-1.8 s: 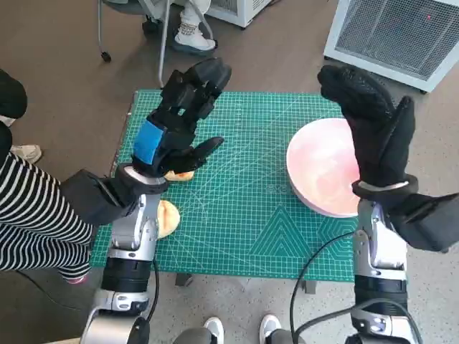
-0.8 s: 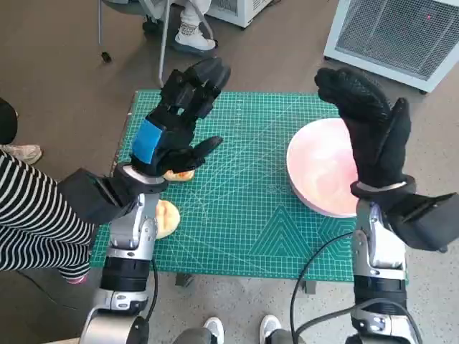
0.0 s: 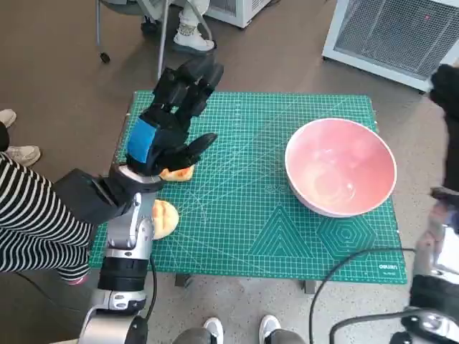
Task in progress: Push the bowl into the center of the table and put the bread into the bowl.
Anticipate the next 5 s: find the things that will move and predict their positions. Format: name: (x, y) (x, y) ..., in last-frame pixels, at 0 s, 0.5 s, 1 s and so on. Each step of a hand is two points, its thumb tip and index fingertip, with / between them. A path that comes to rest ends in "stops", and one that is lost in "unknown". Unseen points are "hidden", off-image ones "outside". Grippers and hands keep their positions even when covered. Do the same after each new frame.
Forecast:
pink bowl: (341, 168) (340, 168) (339, 168) (339, 168) (310, 173) (289, 173) (269, 173) (266, 173) stops
left robot hand: (214, 136)/(211, 58) (212, 136)/(208, 57) (209, 136)/(206, 57) (207, 135)/(204, 56) (203, 136)/(199, 57) (199, 139)/(189, 64) (196, 143)/(185, 67) (194, 146)/(183, 68) (196, 145)/(184, 67) (207, 139)/(200, 55) (213, 134)/(213, 43)
right robot hand: (458, 115)/(440, 70) (457, 121)/(431, 87) (455, 128)/(422, 105) (453, 134)/(414, 123) (405, 124)/(371, 118) (382, 113)/(347, 108) (369, 101)/(332, 95) (371, 95)/(333, 88) (386, 74)/(342, 60) (386, 85)/(320, 61) (381, 99)/(305, 72)

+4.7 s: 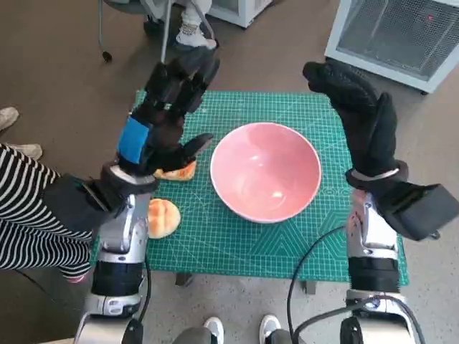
long ridged bread: (169, 165) (169, 165) (169, 165) (169, 165) (169, 165) (169, 165) (169, 165) (169, 166) (168, 171) (166, 170) (169, 153)
left robot hand: (211, 136)/(207, 49) (214, 133)/(217, 39) (191, 147)/(205, 46) (154, 153)/(176, 63) (147, 163)/(177, 94) (160, 170)/(190, 114) (160, 178)/(188, 131) (159, 184)/(182, 144) (159, 186)/(178, 146) (157, 183)/(177, 142) (155, 164)/(180, 129)
right robot hand: (385, 95)/(308, 68) (378, 102)/(303, 74) (376, 105)/(299, 75) (387, 105)/(304, 74) (391, 105)/(306, 74) (391, 105)/(307, 75) (397, 108)/(311, 78) (401, 111)/(315, 79) stops

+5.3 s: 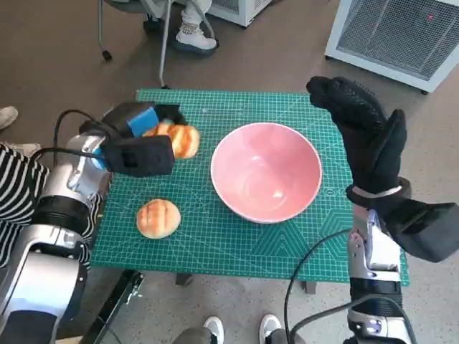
long ridged bread: (171, 140) (196, 114) (240, 128) (255, 157) (256, 168) (261, 174) (266, 179) (261, 190) stops
left robot hand: (154, 150)/(183, 120) (183, 129)/(211, 93) (222, 140)/(257, 108) (235, 163)/(272, 139) (237, 171)/(274, 150) (194, 172)/(236, 133) (152, 174)/(199, 116) (121, 206)/(168, 148) (126, 222)/(171, 169) (134, 232)/(177, 183) (138, 233)/(180, 190)
right robot hand: (399, 113)/(313, 81) (404, 113)/(316, 81) (403, 113)/(316, 82) (404, 115)/(317, 83) (408, 118)/(321, 85) (407, 118)/(320, 85) stops

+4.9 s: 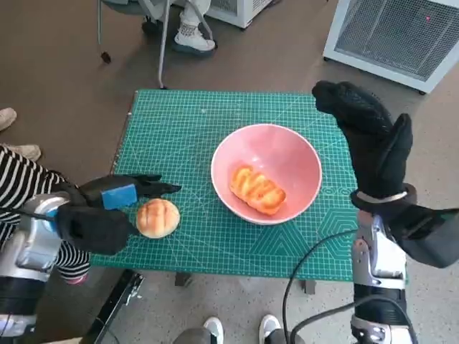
round bread bun: (158, 219) (158, 219) (155, 221) (157, 216) (166, 199) (203, 168) (253, 149) (273, 148) (276, 154) (280, 160) (282, 163)
left robot hand: (138, 233)/(180, 188) (140, 232)/(178, 200) (140, 229)/(171, 206) (137, 222)/(172, 202) (145, 205)/(181, 183) (179, 174)/(219, 151) (229, 155)/(271, 133) (251, 150)/(291, 122) (259, 150)/(294, 109) (267, 150)/(296, 97) (246, 136)/(258, 61)
right robot hand: (404, 116)/(318, 86) (404, 116)/(318, 86) (405, 116)/(318, 86) (404, 116)/(318, 87) (404, 116)/(318, 88) (402, 116)/(317, 89) (401, 115)/(318, 88) (405, 115)/(320, 88) (409, 114)/(322, 87) (414, 114)/(325, 86) (422, 109)/(329, 77)

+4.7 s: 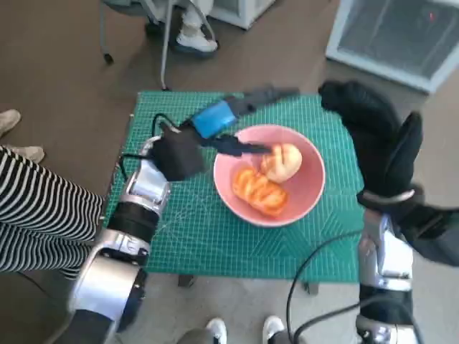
left robot hand: (270, 150)/(297, 92) (230, 127)/(232, 40) (212, 132)/(210, 44) (211, 134)/(208, 46) (214, 135)/(210, 44) (216, 135)/(211, 43) (213, 137)/(205, 46) stops
right robot hand: (415, 114)/(326, 85) (426, 106)/(332, 72) (427, 102)/(337, 64) (428, 94)/(339, 57) (430, 92)/(340, 56) (432, 91)/(342, 55) (432, 92)/(343, 56) stops

